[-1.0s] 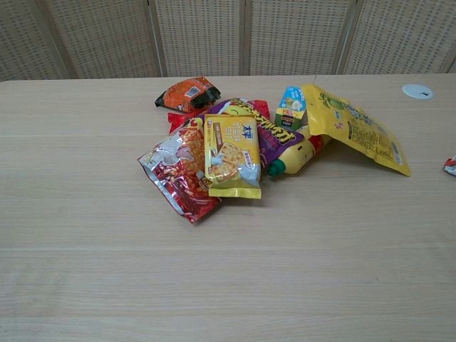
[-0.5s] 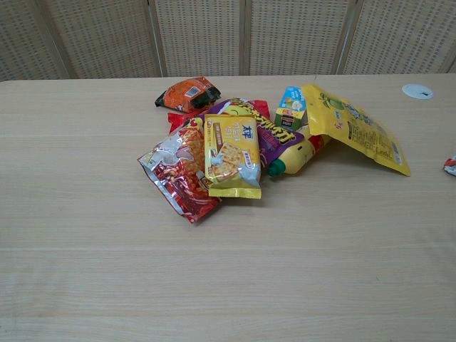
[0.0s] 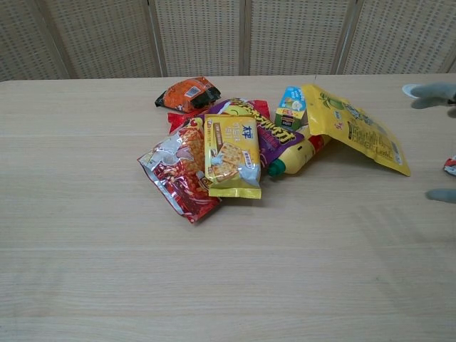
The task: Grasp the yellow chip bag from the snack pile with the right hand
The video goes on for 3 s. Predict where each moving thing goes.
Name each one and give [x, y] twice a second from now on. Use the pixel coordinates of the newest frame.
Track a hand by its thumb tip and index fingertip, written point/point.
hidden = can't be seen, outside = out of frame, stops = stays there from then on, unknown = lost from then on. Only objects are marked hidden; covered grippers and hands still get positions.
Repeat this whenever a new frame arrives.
yellow chip bag: [353, 128] [353, 128] [353, 128] [354, 126] [366, 133] [367, 111] [351, 59]
right robot hand: [427, 194]/[411, 91] [337, 173]/[340, 98] [330, 153]/[344, 91] [326, 148]/[346, 89] [335, 136]/[351, 90] [340, 98]/[347, 67] [331, 50]/[339, 10]

